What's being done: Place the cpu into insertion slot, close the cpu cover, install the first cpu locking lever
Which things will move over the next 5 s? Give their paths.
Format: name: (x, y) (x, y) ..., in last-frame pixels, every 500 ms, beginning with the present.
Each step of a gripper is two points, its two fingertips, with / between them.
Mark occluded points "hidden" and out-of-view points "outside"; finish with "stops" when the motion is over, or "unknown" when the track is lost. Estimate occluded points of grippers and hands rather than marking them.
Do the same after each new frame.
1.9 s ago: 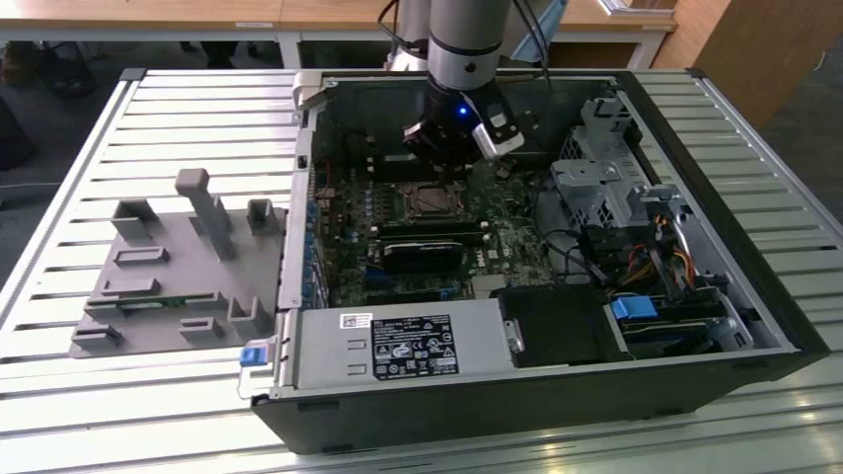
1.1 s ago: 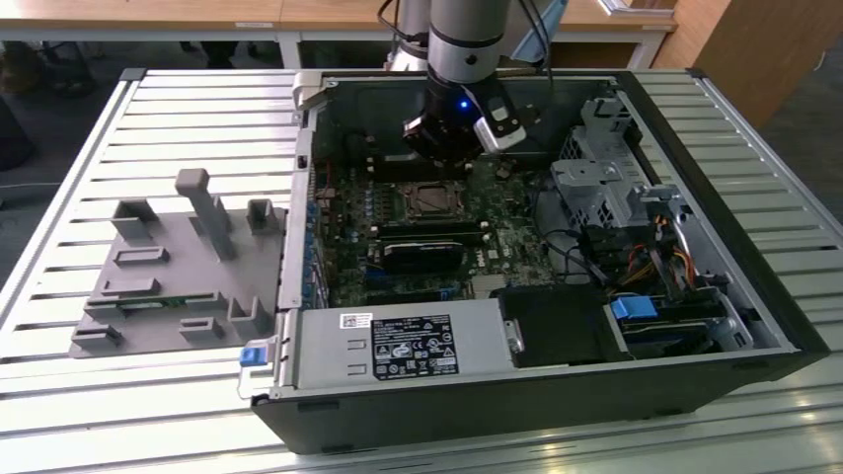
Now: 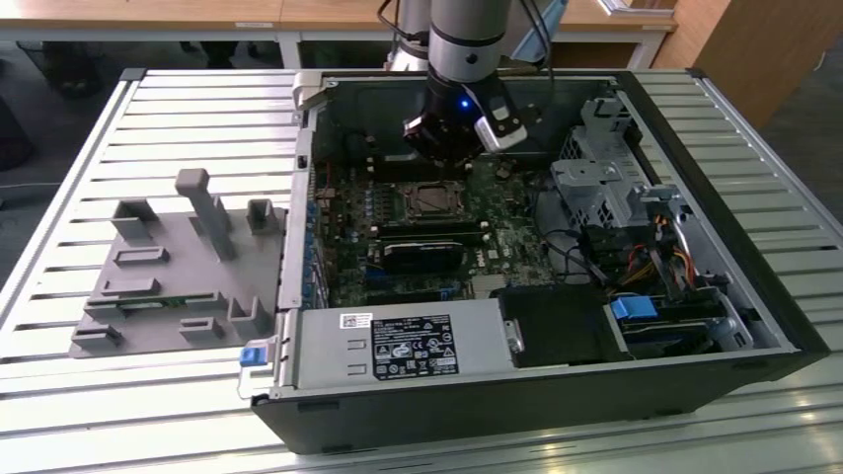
gripper: (450, 195)/(450, 195) (451, 192)/(450, 192) (452, 197)/(452, 197) (454, 203)/(453, 203) (454, 208)/(454, 208) (456, 215)/(456, 215) (457, 221)/(457, 221) (458, 224)/(458, 224) (457, 227)/(457, 227) (448, 229)/(448, 229) (441, 231)/(441, 231)

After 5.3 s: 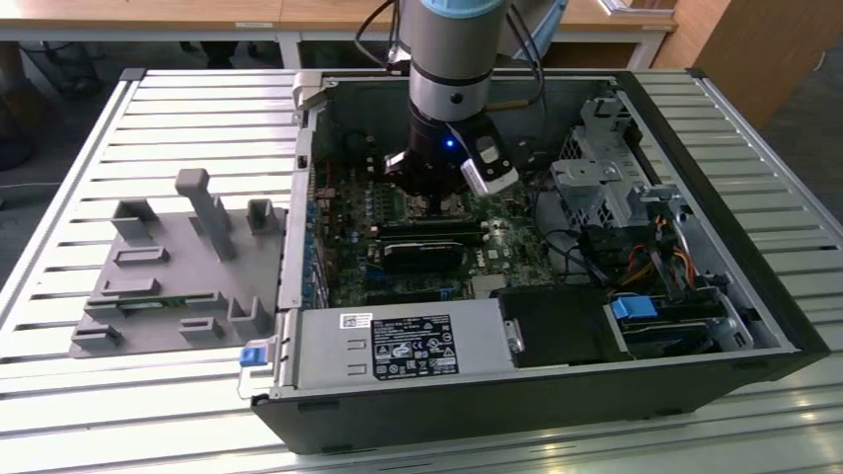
gripper: (439, 232)/(439, 232) (437, 233)/(437, 233) (432, 235)/(432, 235) (429, 237)/(428, 237) (428, 239)/(428, 240) (427, 240)/(427, 240) (424, 241)/(423, 241) (420, 243)/(420, 243) stops

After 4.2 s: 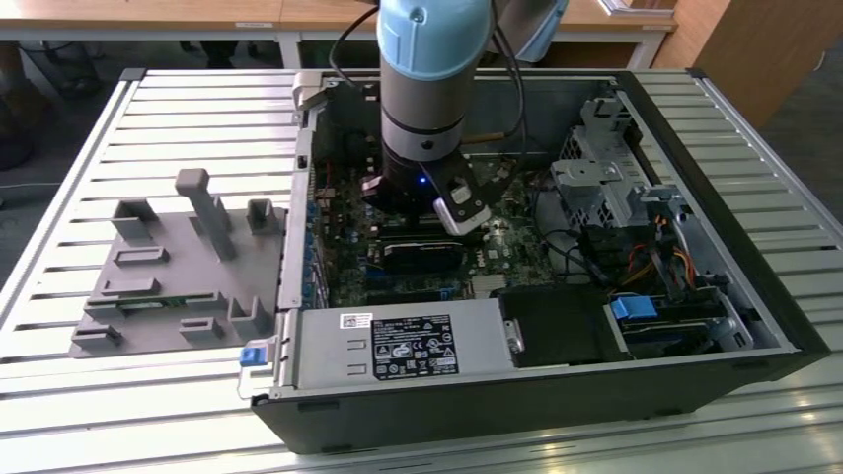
gripper: (419, 247)/(418, 247) (418, 247)/(418, 247) (417, 246)/(417, 246) (416, 247)/(415, 247) (414, 246)/(414, 246) (413, 243)/(412, 243) (411, 242)/(410, 242) (408, 242)/(408, 242) (408, 241)/(408, 241) (408, 238)/(407, 238) (408, 234)/(407, 234)

